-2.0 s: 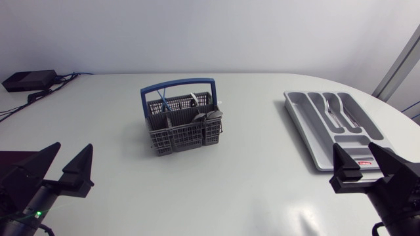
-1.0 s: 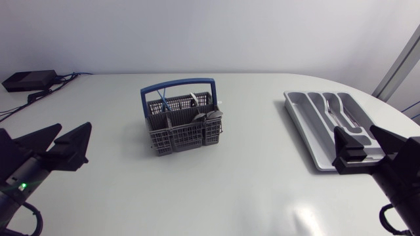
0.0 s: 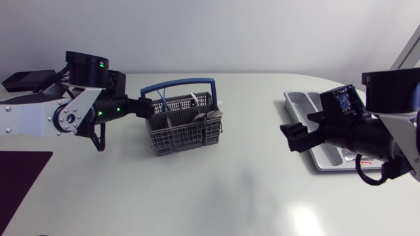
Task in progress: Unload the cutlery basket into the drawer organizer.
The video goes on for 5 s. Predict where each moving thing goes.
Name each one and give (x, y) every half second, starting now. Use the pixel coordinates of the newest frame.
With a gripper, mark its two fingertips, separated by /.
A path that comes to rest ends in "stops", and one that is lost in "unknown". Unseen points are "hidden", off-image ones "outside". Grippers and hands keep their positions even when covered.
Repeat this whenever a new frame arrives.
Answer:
gray cutlery basket with blue handle: (183, 119) (185, 121) (192, 133) (196, 142) (197, 144) (198, 147) (198, 147) (199, 153) (206, 155) (214, 157) (222, 158)
large metal spoon: (196, 125) (199, 126) (206, 141) (210, 154) (211, 157) (213, 161) hidden hidden hidden hidden (241, 109)
large metal spoon: (213, 123) (216, 123) (225, 139) (231, 154) (232, 159) (234, 164) (234, 164) (232, 173) (236, 178) (243, 182) (249, 186)
small metal teaspoon: hidden hidden (201, 151) hidden hidden hidden hidden hidden hidden hidden (226, 172)
robot's left gripper: (126, 99)/(152, 103) (144, 103)/(154, 105) (151, 115)/(156, 117) (149, 134)/(162, 142) (168, 130)/(187, 157) (206, 146)/(219, 178) (219, 145)/(223, 158) (215, 140)/(215, 141) (216, 91)/(217, 92) (230, 73)/(230, 73) (225, 81)/(225, 82)
robot's right gripper: (279, 129)/(308, 118) (269, 134)/(297, 122) (273, 134)/(302, 120) (275, 141)/(304, 127) (275, 156)/(303, 139) (278, 163)/(305, 143) (281, 165)/(307, 145) (281, 166)/(307, 146) (278, 166)/(304, 145) (261, 150)/(288, 122) (259, 144)/(286, 117)

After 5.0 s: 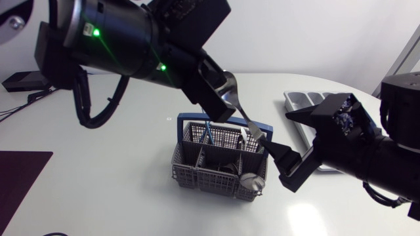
large metal spoon: (241, 109) (260, 113) (260, 113) (263, 112) (289, 106) (340, 101) (335, 103) (331, 106) (327, 108) stops
robot's left gripper: (225, 81)/(225, 82) (243, 85)/(243, 85) (241, 85)/(241, 85) (239, 85)/(246, 89) outside (220, 93)/(233, 117) (223, 142)/(228, 169) (223, 146)/(228, 172) (227, 154)/(231, 181) (241, 163)/(245, 191) (251, 162)/(256, 189)
robot's right gripper: (259, 144)/(286, 117) (247, 132)/(267, 111) (248, 116)/(254, 108) (249, 117)/(249, 116) (280, 104)/(282, 103) (334, 102)/(335, 102) (334, 98)/(335, 98) (324, 104)/(325, 104) (322, 113)/(322, 113) (318, 116)/(327, 116) (322, 115)/(335, 115)

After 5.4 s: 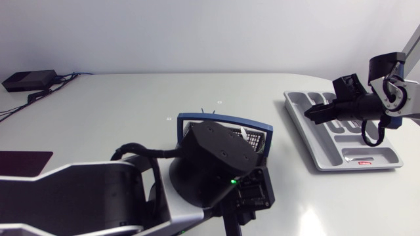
large metal spoon: hidden hidden hidden (222, 109) (232, 101) (235, 99) (239, 98) (261, 91) (308, 90) (340, 96) (336, 100)
robot's left gripper: (255, 166)/(259, 187) (255, 161)/(255, 164) (240, 131)/(241, 134) (222, 85)/(224, 87) (224, 74)/(226, 75) (227, 69)/(229, 69) (226, 69)/(228, 69) (207, 52)/(232, 52) (177, 37)/(208, 41) (170, 78)/(195, 98) (162, 91)/(186, 114)
robot's right gripper: (303, 116)/(318, 113) (296, 121)/(311, 117) (292, 123)/(307, 118) (288, 118)/(304, 110) (262, 105)/(281, 92) (224, 104)/(240, 92) (229, 97)/(230, 96) (238, 98)/(239, 98) (314, 87)/(315, 86) (331, 108)/(332, 108) (330, 99)/(330, 99)

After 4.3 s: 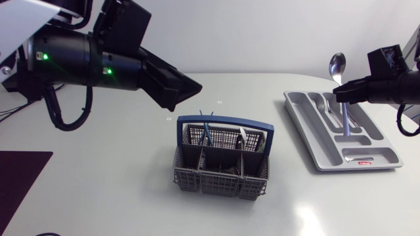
gray cutlery basket with blue handle: (222, 159) (222, 159) (222, 159) (222, 159) (222, 159) (220, 158) (215, 152) (214, 148) stops
large metal spoon: (342, 94) (338, 98) (333, 104) (328, 111) (327, 112) (326, 111) hidden hidden hidden hidden hidden
small metal teaspoon: (228, 174) (228, 174) (228, 174) (228, 174) (228, 174) (226, 174) (223, 166) (223, 161) (224, 161) hidden hidden
robot's left gripper: (176, 69)/(203, 88) (164, 85)/(188, 107) (158, 101)/(180, 123) (161, 119)/(180, 147) (163, 137)/(179, 167) (165, 152)/(178, 184) (171, 154)/(184, 184) (169, 147)/(182, 177) (168, 138)/(181, 170) (170, 141)/(183, 173) (171, 141)/(183, 174)
robot's right gripper: (332, 92)/(333, 92) (333, 101)/(333, 101) (322, 107)/(322, 107) (317, 112)/(326, 112) (298, 126)/(312, 122) (271, 167)/(284, 157) (260, 155)/(272, 146) (250, 140)/(263, 131) (247, 156)/(261, 144) (229, 157)/(238, 150) (229, 158)/(233, 154)

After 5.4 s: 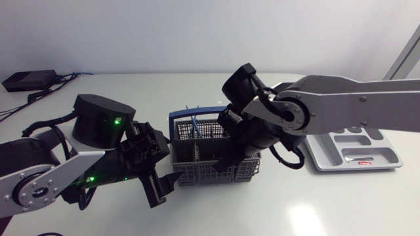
gray cutlery basket with blue handle: (215, 147) (214, 149) (205, 153) stops
robot's left gripper: (171, 141)/(183, 174) (171, 141)/(184, 173) (172, 140)/(185, 172) (178, 135)/(190, 170) (190, 136)/(197, 171) (197, 152)/(199, 168) (201, 164)/(201, 165) (205, 148)/(205, 148) (205, 147)/(207, 150) (199, 152)/(205, 168) (195, 153)/(202, 173)
robot's right gripper: (228, 158)/(231, 155) (230, 156)/(230, 155) (221, 147)/(221, 147) (225, 138)/(225, 137) (226, 150)/(226, 149) (226, 150)/(227, 149) (228, 150)/(229, 149) (238, 138)/(249, 115) (236, 145)/(251, 120) (231, 154)/(242, 144) (225, 153)/(234, 148)

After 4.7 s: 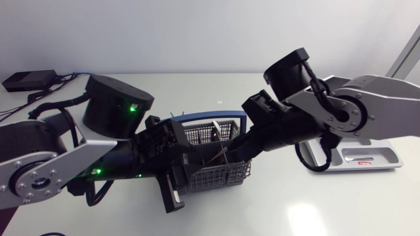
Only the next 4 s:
small metal teaspoon: (213, 160) (213, 160) (213, 160) (212, 160) (215, 155) (234, 126) (244, 98) (236, 79) (223, 96)
robot's left gripper: (198, 151)/(204, 169) (194, 156)/(201, 175) (192, 157)/(199, 177) (192, 157)/(198, 177) (191, 156)/(198, 176) (185, 147)/(194, 170) (193, 97)/(209, 116) (196, 74)/(210, 74) (208, 85)/(217, 107)
robot's right gripper: (228, 152)/(237, 147) (224, 155)/(232, 151) (219, 154)/(227, 151) (220, 154)/(223, 152) (213, 153)/(213, 152) (228, 127)/(228, 127) (265, 82)/(265, 82) (254, 66)/(254, 66) (233, 86)/(233, 86)

